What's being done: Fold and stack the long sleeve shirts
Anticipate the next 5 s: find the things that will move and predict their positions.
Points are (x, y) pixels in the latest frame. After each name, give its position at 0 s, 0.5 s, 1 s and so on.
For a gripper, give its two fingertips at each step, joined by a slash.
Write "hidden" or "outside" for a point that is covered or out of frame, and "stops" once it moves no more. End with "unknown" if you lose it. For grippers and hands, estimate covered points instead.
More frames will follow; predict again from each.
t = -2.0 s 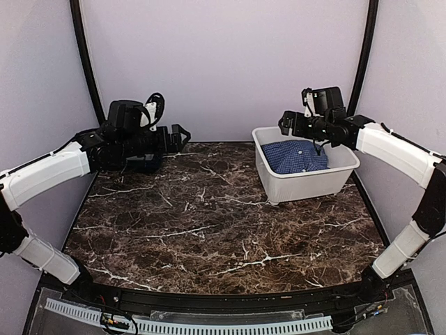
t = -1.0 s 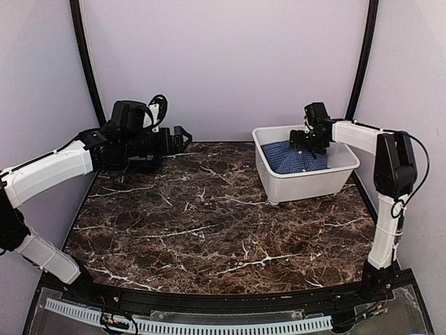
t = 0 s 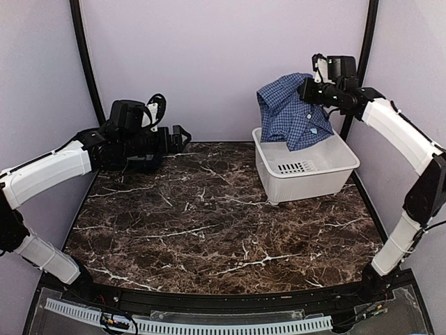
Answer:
blue checked long sleeve shirt: (293, 112) (238, 103) (205, 206) (200, 209) (200, 209) (200, 209) (201, 209) (202, 208) (203, 208) (223, 217) (220, 229)
white plastic laundry basket: (305, 164) (305, 164) (305, 164) (305, 164) (316, 161) (327, 157) (331, 156) stops
robot's left gripper: (165, 140)/(190, 137) (141, 121)/(167, 115) (125, 119)/(152, 110) (143, 128)/(169, 122) (177, 178)/(201, 180) (184, 205)/(206, 213) (188, 225)/(209, 237) (198, 229)/(215, 241) (208, 218)/(209, 218) (217, 208)/(217, 209) (206, 218)/(212, 222)
robot's right gripper: (297, 89)/(299, 89) (249, 73)/(250, 73) (201, 159)/(215, 159) (231, 145)/(247, 148) (256, 134)/(271, 139) (268, 124)/(283, 129) (250, 137)/(267, 138) (256, 151)/(274, 150) (255, 186)/(270, 182) (262, 188)/(278, 183) (257, 198)/(274, 191)

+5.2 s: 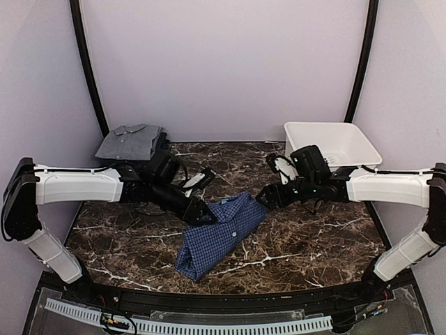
blue checked long sleeve shirt: (219, 234) (219, 236) (218, 240) (217, 242) (216, 243) (216, 243) (216, 243) (216, 236) (217, 218) (222, 209) (222, 209)
robot's left gripper: (209, 218)/(215, 221) (216, 215)/(219, 216) (212, 207)/(212, 208) (213, 163)/(213, 163) (199, 163)/(206, 162) (160, 207)/(172, 204) (162, 229)/(174, 223) (180, 213)/(181, 213) (199, 173)/(199, 173) (192, 158)/(204, 156) (180, 178)/(192, 176)
robot's right gripper: (256, 199)/(273, 192) (253, 205)/(270, 196) (253, 214)/(269, 205) (254, 242)/(270, 231) (236, 214)/(256, 205) (221, 190)/(239, 182) (220, 205)/(234, 198) (222, 200)/(223, 200) (239, 172)/(239, 172) (238, 151)/(253, 148) (235, 170)/(251, 165)

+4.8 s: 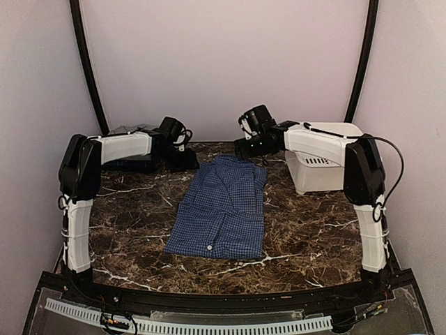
blue checked long sleeve shirt: (222, 209) (222, 209) (222, 209) (222, 209) (222, 209) (221, 212) (220, 218) (220, 218) (220, 220) (216, 235) (212, 246)
robot's left gripper: (187, 170)/(199, 167) (176, 196)/(187, 194) (182, 203)/(189, 201) (185, 207)/(189, 206) (187, 207)/(187, 207) (187, 205)/(187, 205) (183, 218)/(184, 218) (182, 224)/(182, 224) (174, 227)/(174, 227) (144, 243)/(145, 243) (138, 228)/(150, 225)
robot's right gripper: (235, 153)/(252, 149) (248, 202)/(262, 199) (252, 213)/(264, 212) (254, 216)/(261, 215) (256, 219)/(262, 219) (257, 217)/(257, 217) (256, 231)/(264, 229) (256, 234)/(263, 233) (253, 236)/(253, 236) (241, 295)/(241, 294) (250, 244)/(261, 240)

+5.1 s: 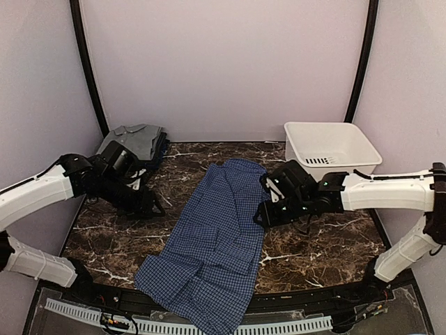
blue checked long sleeve shirt: (211, 248) (211, 248) (217, 236) (223, 225) (224, 223) (224, 223) (224, 223) (224, 223) (224, 223) (222, 221) (218, 217)
robot's left gripper: (153, 217)/(164, 214) (201, 192)/(209, 190) (203, 198)/(210, 196) (205, 182)/(211, 180) (201, 172)/(210, 169) (191, 203)/(201, 201) (190, 209)/(201, 208) (193, 211)/(201, 210) (199, 206)/(201, 206) (194, 201)/(195, 201) (162, 148)/(162, 148)
robot's right gripper: (254, 220)/(265, 219) (252, 205)/(257, 205) (244, 187)/(248, 187) (242, 167)/(249, 167) (240, 152)/(252, 151) (241, 192)/(253, 189) (243, 208)/(255, 206) (243, 211)/(255, 208) (243, 216)/(255, 213) (244, 221)/(256, 218) (243, 220)/(255, 218)

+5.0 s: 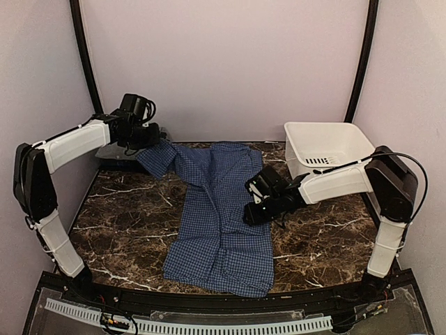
blue checked long sleeve shirt: (218, 217) (213, 210) (212, 210) (213, 213) (213, 213) (213, 213) (211, 214) (204, 218) (194, 223) stops
robot's left gripper: (155, 141)/(155, 141) (124, 100)/(125, 99) (132, 120)/(135, 119) (148, 154)/(161, 151) (170, 209)/(184, 207) (180, 223)/(192, 221) (170, 223)/(171, 223) (122, 241)/(125, 240) (118, 220)/(136, 215) (150, 198)/(169, 193) (158, 194)/(174, 188)
robot's right gripper: (243, 221)/(255, 218) (243, 221)/(255, 218) (242, 221)/(255, 217) (240, 216)/(252, 212) (239, 215)/(252, 210) (242, 219)/(254, 214) (242, 220)/(254, 215) (243, 223)/(255, 218) (234, 225)/(251, 216) (206, 236)/(223, 222) (219, 236)/(228, 229)

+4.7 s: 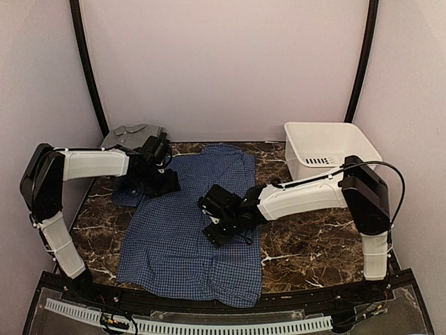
blue checked long sleeve shirt: (192, 225) (193, 224) (194, 221) (199, 219) stops
robot's left gripper: (162, 194)/(179, 189) (152, 195)/(167, 189) (145, 193)/(161, 187) (146, 192)/(161, 187) (143, 192)/(158, 187) (142, 192)/(157, 186) (159, 183)/(175, 178) (195, 206)/(208, 205) (202, 245)/(212, 247) (207, 256)/(213, 257) (232, 252)/(233, 252)
robot's right gripper: (209, 239)/(225, 226) (226, 229)/(227, 228) (282, 140)/(282, 140) (313, 104)/(313, 104) (319, 100)/(319, 100) (292, 129)/(292, 129) (309, 193)/(309, 193) (335, 193)/(335, 193) (328, 187)/(328, 187) (327, 179)/(327, 179) (326, 178)/(326, 178)

